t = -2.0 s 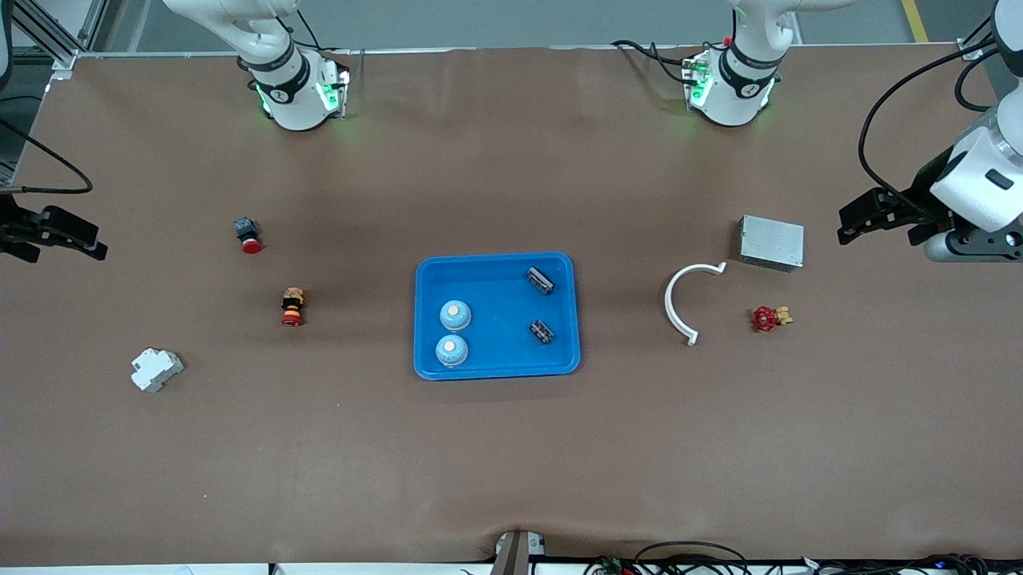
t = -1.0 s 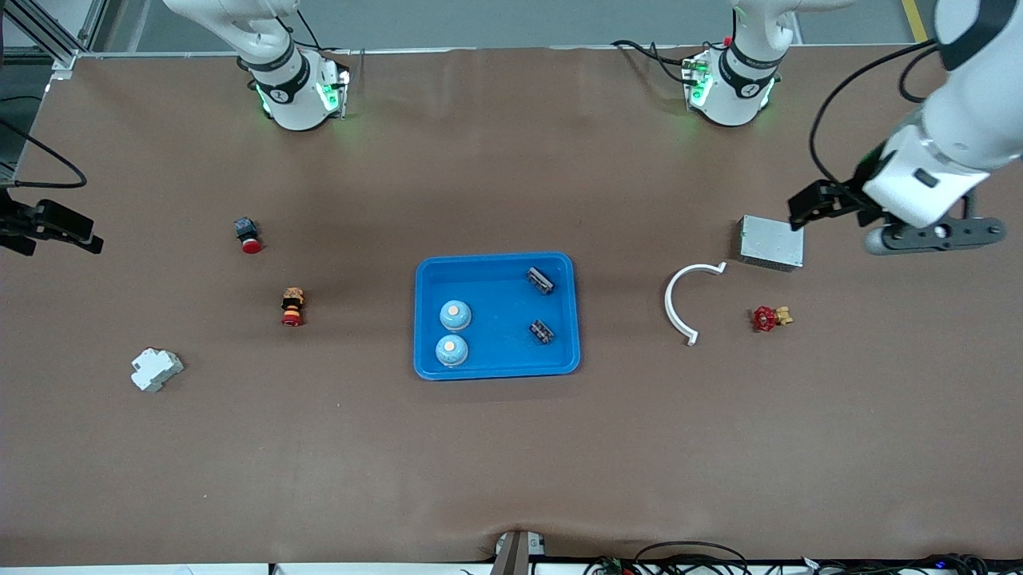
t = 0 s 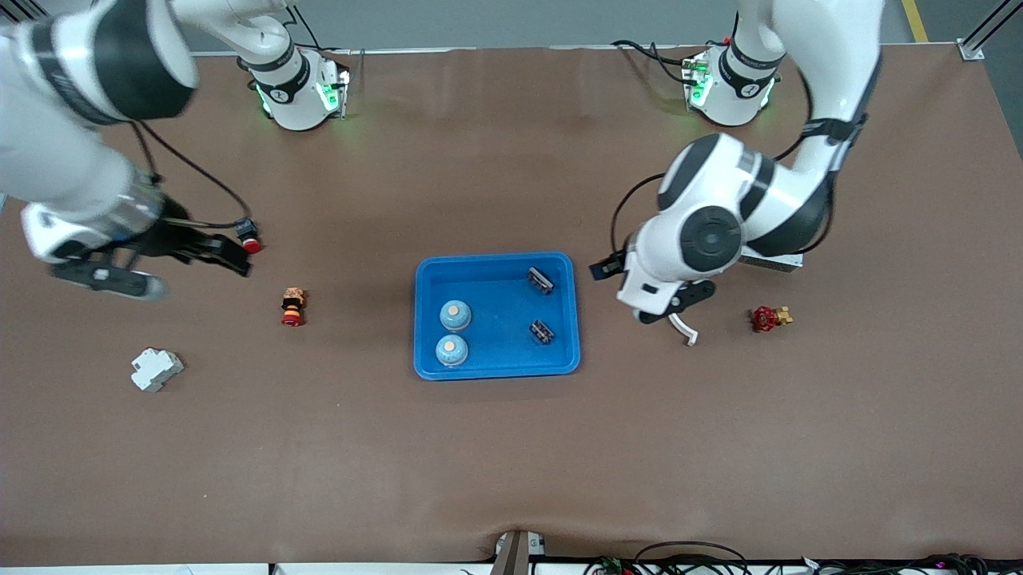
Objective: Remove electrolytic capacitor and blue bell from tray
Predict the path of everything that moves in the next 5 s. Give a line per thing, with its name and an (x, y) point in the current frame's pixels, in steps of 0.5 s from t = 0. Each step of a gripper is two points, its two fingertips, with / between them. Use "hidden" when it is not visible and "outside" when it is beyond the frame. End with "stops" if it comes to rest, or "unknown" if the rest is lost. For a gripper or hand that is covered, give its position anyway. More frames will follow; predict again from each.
blue bell: (456, 315) (456, 315) (456, 315) (456, 315) (456, 315) (456, 315) (426, 321) (365, 335) (304, 349) (218, 367) (202, 352)
black electrolytic capacitor: (540, 280) (540, 280) (540, 280) hidden hidden hidden hidden hidden hidden hidden (697, 257)
robot's left gripper: (604, 267)/(648, 248) (554, 295)/(590, 267) (535, 308)/(565, 277) (529, 306)/(558, 278) (523, 306)/(551, 278) (520, 303)/(548, 275) (524, 303)/(543, 282) (528, 299)/(537, 289) (535, 297)/(545, 287) (596, 279)/(610, 270) (701, 265)/(717, 260)
robot's right gripper: (189, 258)/(242, 270) (338, 279)/(382, 295) (412, 288)/(450, 304) (437, 295)/(473, 314) (439, 302)/(474, 320) (447, 307)/(470, 319) (440, 300)/(465, 313) (362, 316)/(392, 325) (290, 340)/(321, 345) (200, 362)/(233, 361) (187, 349)/(216, 346)

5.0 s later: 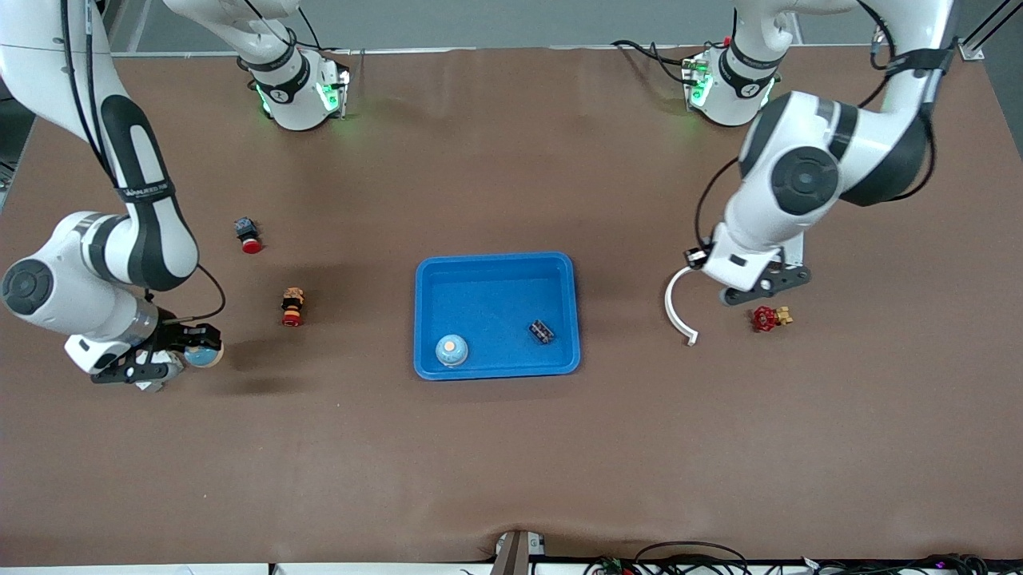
blue bell: (201, 351) (214, 327) (212, 320) (215, 319) (222, 321) stops
black electrolytic capacitor: (697, 257) (790, 272) (819, 298) (825, 311) (818, 320) stops
robot's left gripper: (704, 265)/(721, 260) (786, 279)/(803, 278) (822, 309)/(838, 309) (828, 316)/(844, 316) (818, 324)/(832, 325) (810, 326)/(825, 327) (809, 327)/(825, 327) (801, 327)/(843, 328) (814, 331)/(858, 331) (821, 316)/(869, 315) (775, 303)/(826, 295)
robot's right gripper: (188, 348)/(217, 345) (199, 325)/(226, 322) (195, 315)/(221, 313) (201, 316)/(227, 315) (209, 318)/(235, 316) (209, 319)/(243, 316) (208, 321)/(249, 316) (273, 326)/(318, 329) (357, 328)/(401, 339) (405, 338)/(446, 353) (424, 345)/(462, 361)

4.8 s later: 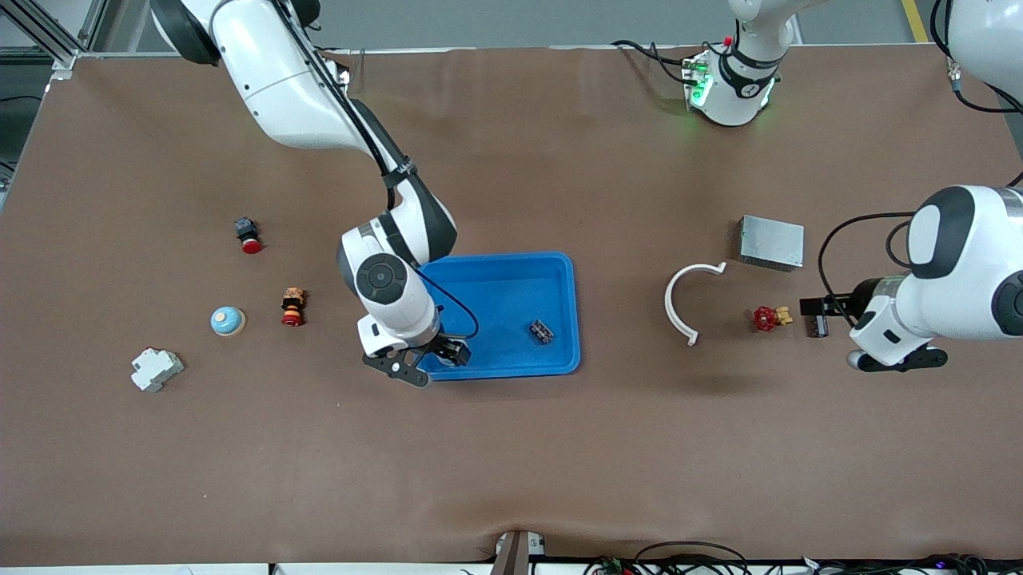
blue bell: (452, 350) (452, 350) (452, 350) (452, 348) (434, 352) (348, 378) (265, 395) (231, 393) (214, 389) stops
robot's left gripper: (804, 307)/(854, 302) (713, 293)/(761, 276) (594, 297)/(634, 271) (545, 326)/(577, 295) (529, 341)/(556, 309) (531, 350)/(555, 317) (528, 345)/(552, 314) (528, 345)/(553, 314) (529, 344)/(553, 313) (535, 337)/(545, 325) (535, 339)/(543, 328)
robot's right gripper: (419, 346)/(458, 361) (429, 345)/(467, 359) (431, 345)/(468, 360) (438, 349)/(464, 360) (434, 338)/(461, 350) (324, 382)/(356, 387) (241, 407)/(272, 405) (205, 396)/(233, 390) (181, 393)/(209, 386) (189, 395)/(217, 388) (191, 396)/(218, 389)

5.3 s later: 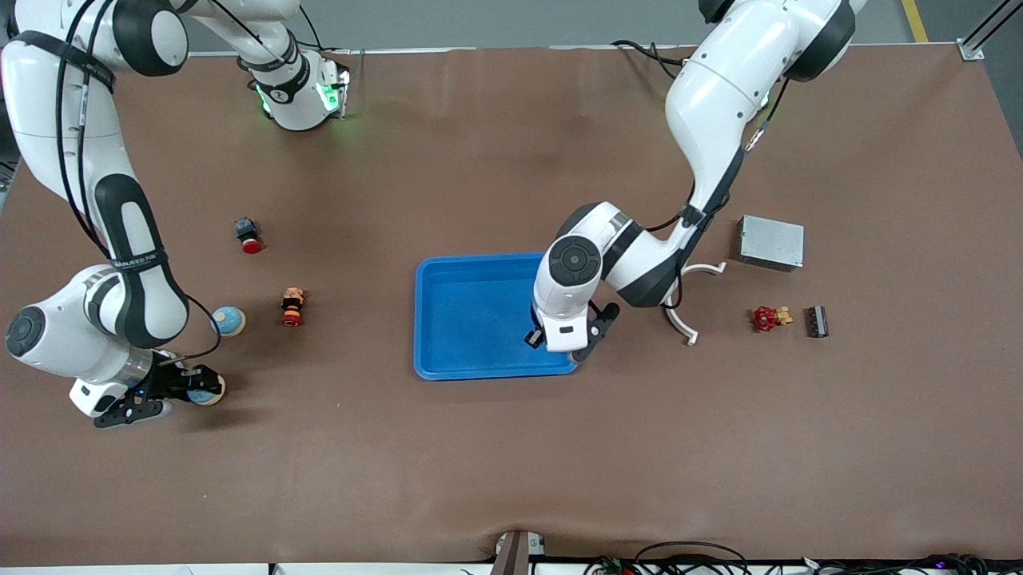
black electrolytic capacitor: (539, 335) (587, 310) (636, 284) (697, 275) (728, 282) (726, 292) (727, 301) (722, 306) (721, 308) (721, 310) (725, 315)
robot's left gripper: (541, 336)/(549, 324) (572, 322)/(584, 311) (643, 291)/(658, 284) (711, 279)/(728, 274) (733, 291)/(749, 288) (729, 301)/(745, 299) (729, 313)/(744, 312) (726, 314)/(740, 313) (723, 316)/(738, 315) (721, 317)/(741, 317) (718, 320)/(760, 318)
robot's right gripper: (191, 397)/(217, 390) (191, 397)/(218, 391) (192, 399)/(219, 392) (191, 401)/(218, 395) (191, 402)/(218, 395) (180, 405)/(220, 396) (183, 402)/(222, 392) (164, 400)/(204, 388) (132, 386)/(177, 377) (81, 354)/(135, 349) (59, 330)/(116, 327)

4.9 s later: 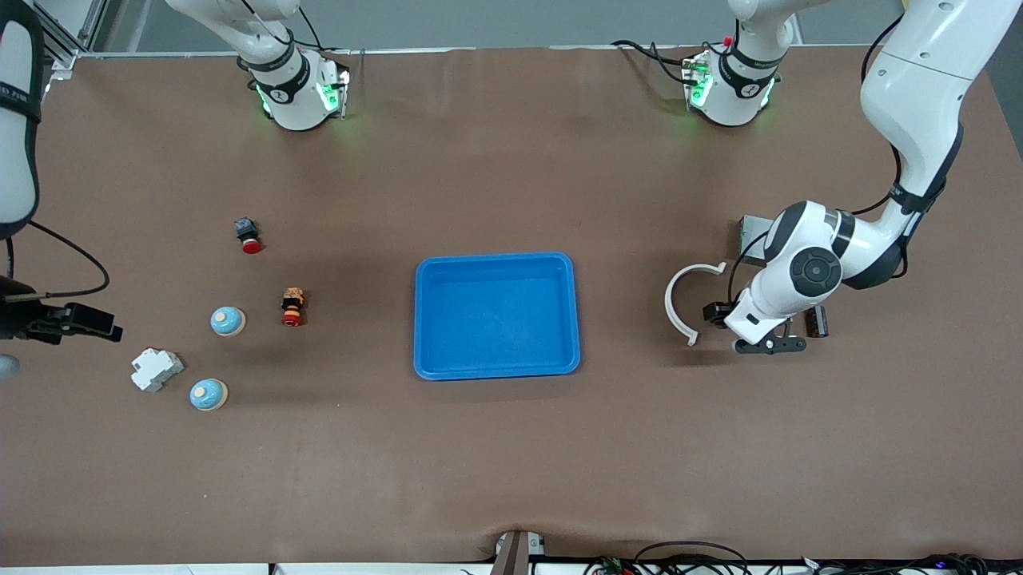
robot's left gripper: (714, 320)/(755, 317) (768, 315)/(814, 316) (838, 280)/(885, 287) (888, 257)/(943, 262) (892, 262)/(950, 267) (877, 263)/(942, 269) (858, 215)/(926, 217) (858, 215)/(924, 215) (862, 215)/(928, 214) (860, 216)/(927, 215) (854, 224)/(918, 223)
robot's right gripper: (62, 338)/(118, 335) (53, 307)/(113, 303) (49, 291)/(114, 287) (49, 273)/(113, 269) (47, 272)/(111, 269) (45, 267)/(109, 265) (50, 263)/(113, 258) (37, 248)/(99, 245) (25, 244)/(86, 247) (20, 253)/(83, 256) (26, 256)/(88, 258)

